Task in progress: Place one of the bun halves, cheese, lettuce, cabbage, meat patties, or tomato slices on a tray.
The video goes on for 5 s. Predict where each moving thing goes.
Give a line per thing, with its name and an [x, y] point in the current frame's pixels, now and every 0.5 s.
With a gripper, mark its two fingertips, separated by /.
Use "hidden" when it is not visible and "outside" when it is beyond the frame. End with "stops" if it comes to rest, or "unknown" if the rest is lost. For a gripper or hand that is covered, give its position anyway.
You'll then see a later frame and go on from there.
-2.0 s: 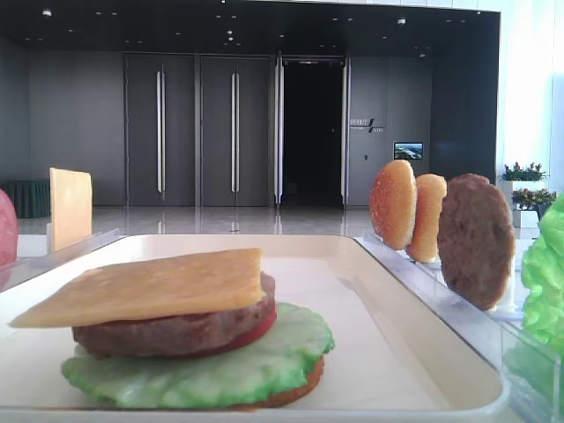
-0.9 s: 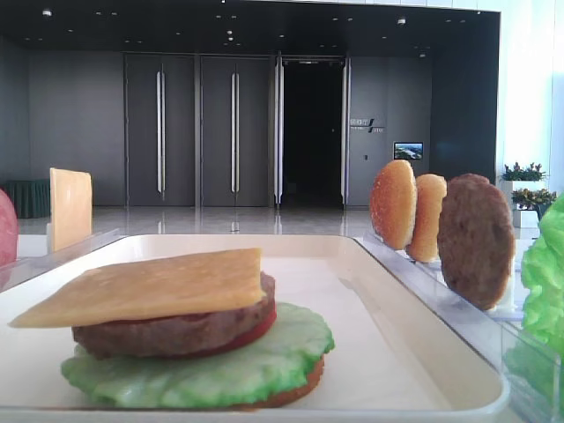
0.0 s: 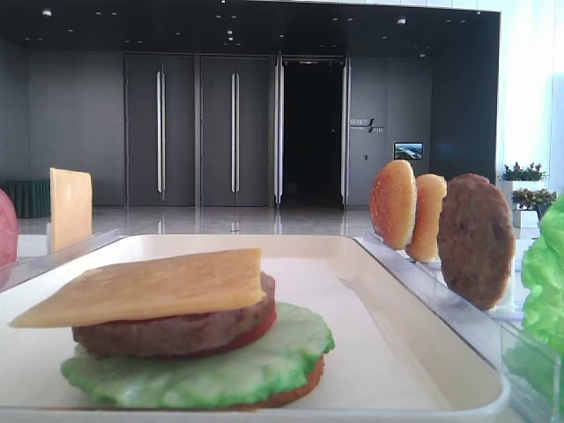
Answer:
robot's right gripper: outside outside outside outside outside [544, 44]/outside [536, 61]/outside [459, 52]/[516, 58] [356, 63]/[409, 72] [358, 82]/[410, 88] [363, 123]/[412, 125]

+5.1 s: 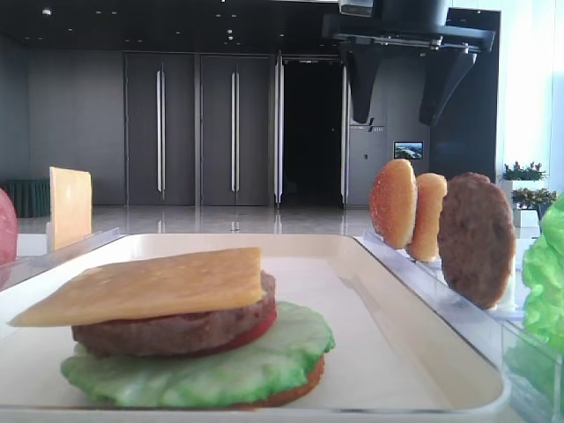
sesame top bun half: [393, 204] [393, 204] [393, 204] [393, 204] [392, 203] [391, 203] [390, 199] [389, 178] [388, 125] [388, 89] [452, 75]
robot's right gripper: [366, 126]/[415, 128] [369, 151]/[417, 152] [359, 163]/[405, 166] [357, 171]/[402, 174] [366, 172]/[398, 173] [374, 172]/[400, 173] [378, 173]/[393, 173] [375, 147]/[389, 148] [375, 90]/[388, 91] [374, 45]/[387, 48] [442, 32]/[458, 36]

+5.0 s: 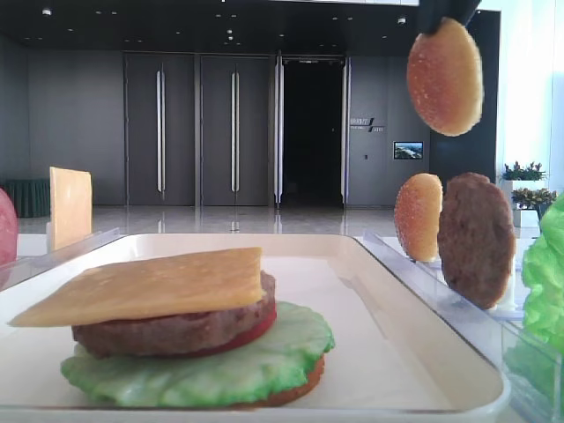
sesame top bun half: [445, 78] [531, 46] [554, 26] [561, 8] [533, 0] hidden hidden hidden hidden hidden [172, 7]
robot's right gripper: [434, 35]/[449, 38] outside outside outside outside outside outside outside outside outside outside

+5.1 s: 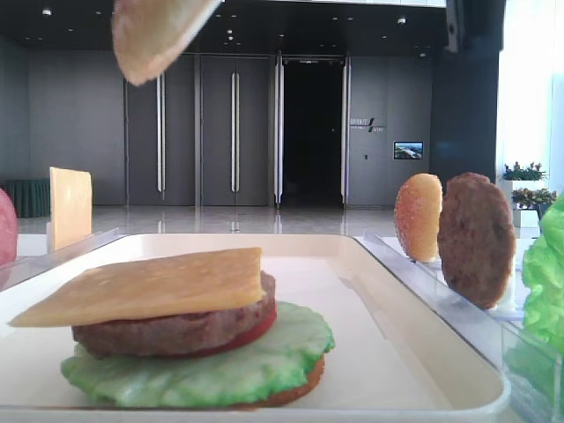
sesame top bun half: [172, 7] [268, 86] [208, 89] [167, 101] [129, 119] [103, 146] [80, 176] [93, 166] [127, 157] [149, 179] [154, 184]
robot's right gripper: outside [297, 24]/[304, 49] [237, 20]/[245, 43] [209, 13]/[217, 36] [143, 29]/[154, 53] [138, 131]/[150, 152] [111, 94]/[122, 119] [138, 67]/[147, 92] [164, 81]/[172, 104] [183, 104]/[191, 125] [185, 111]/[193, 130]

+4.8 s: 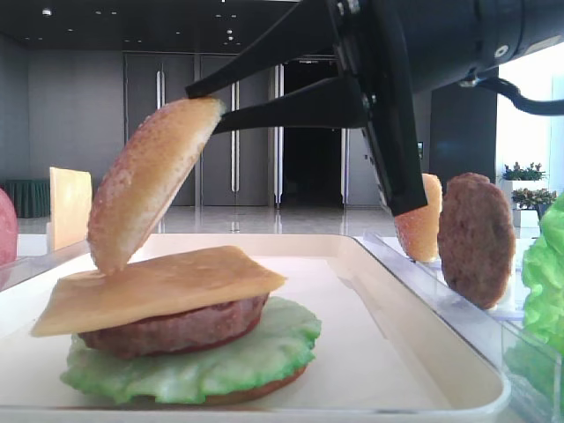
sesame top bun half: [153, 183] [155, 186] [176, 201] [203, 227] [215, 240] stops
robot's right gripper: [185, 110]/[193, 130] [186, 113]/[194, 133] [180, 105]/[215, 178] [194, 144]/[255, 239] [218, 195]/[291, 283] [230, 203]/[309, 291] [239, 32]/[308, 120] [329, 8]/[391, 45] [427, 31]/[491, 45] outside outside

